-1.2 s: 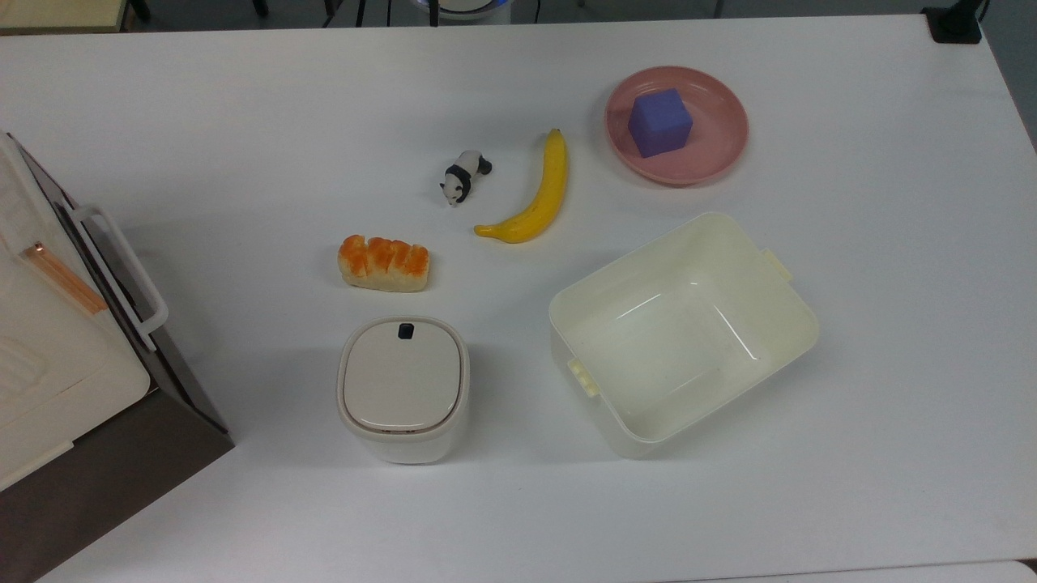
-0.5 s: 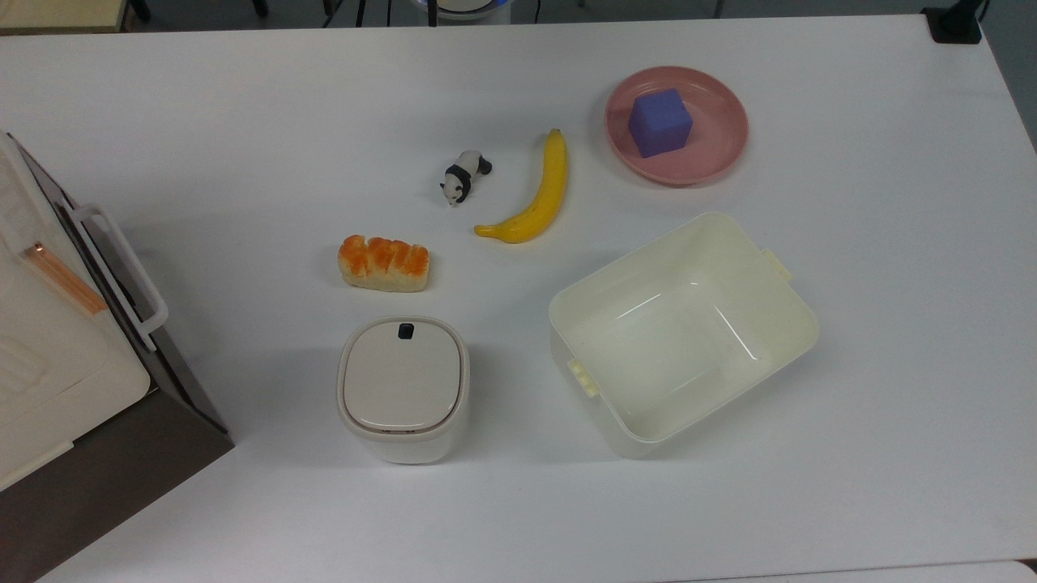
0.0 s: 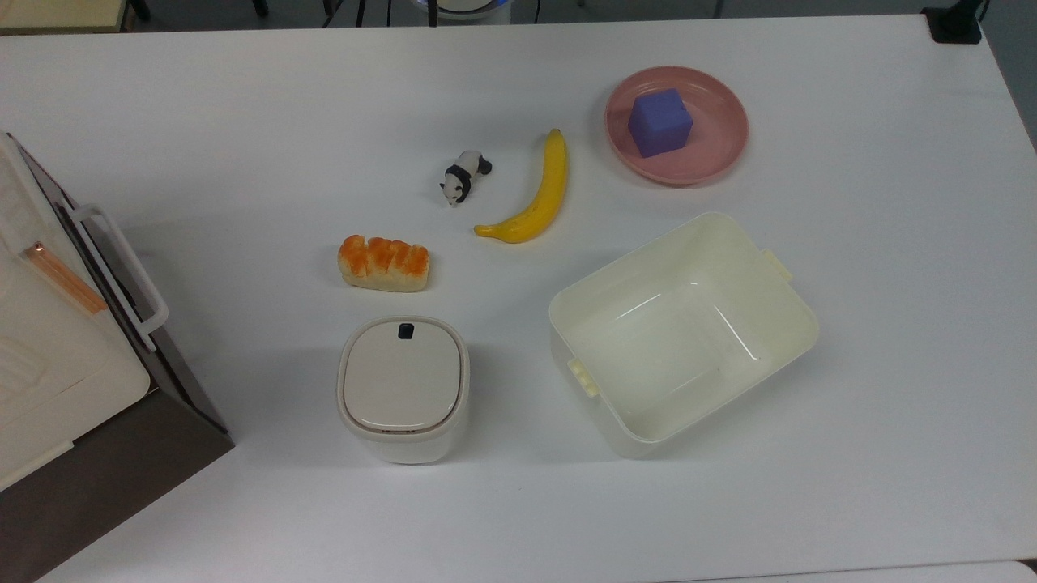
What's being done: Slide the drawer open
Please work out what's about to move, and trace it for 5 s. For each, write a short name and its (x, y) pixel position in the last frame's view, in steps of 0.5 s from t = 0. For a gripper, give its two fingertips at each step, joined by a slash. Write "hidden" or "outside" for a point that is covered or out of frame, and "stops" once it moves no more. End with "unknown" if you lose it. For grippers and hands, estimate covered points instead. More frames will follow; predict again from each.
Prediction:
gripper: (337, 10)/(430, 20) (358, 34)/(449, 35) (386, 79)/(468, 75) (377, 95)/(459, 80) (295, 163)/(374, 140) (200, 221)/(283, 204) (161, 229)/(230, 218) (122, 261)/(186, 252) (132, 267)/(153, 264) stops

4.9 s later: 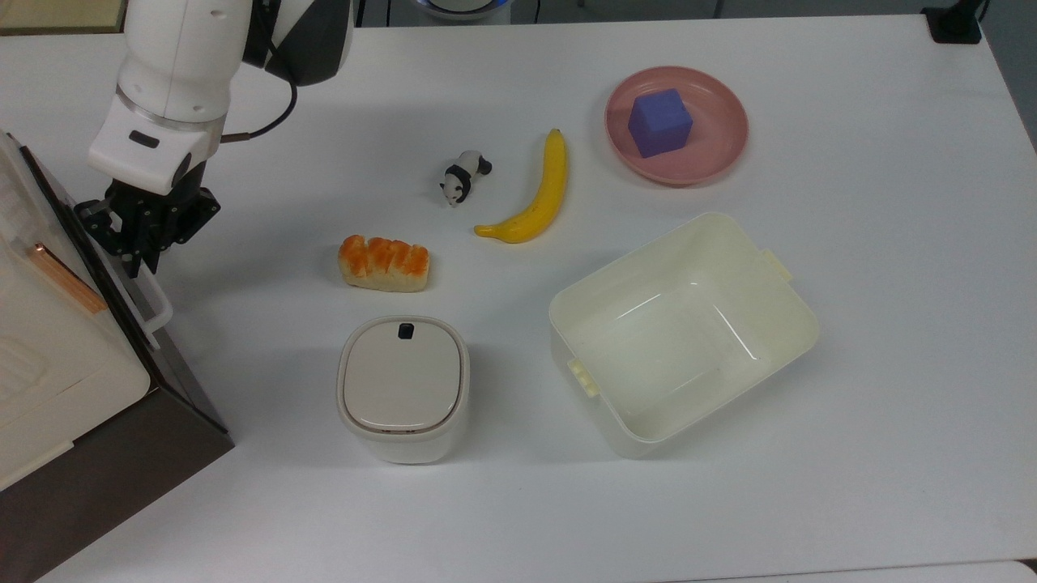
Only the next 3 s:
brown wooden drawer with white handle: (78, 291) (105, 278) (133, 264) (141, 262) stops
gripper: (132, 273)/(145, 271) (161, 256)/(174, 254) (191, 240)/(203, 238) (198, 240)/(224, 236) (200, 229)/(266, 222) (297, 189)/(378, 191) (375, 99)/(465, 104)

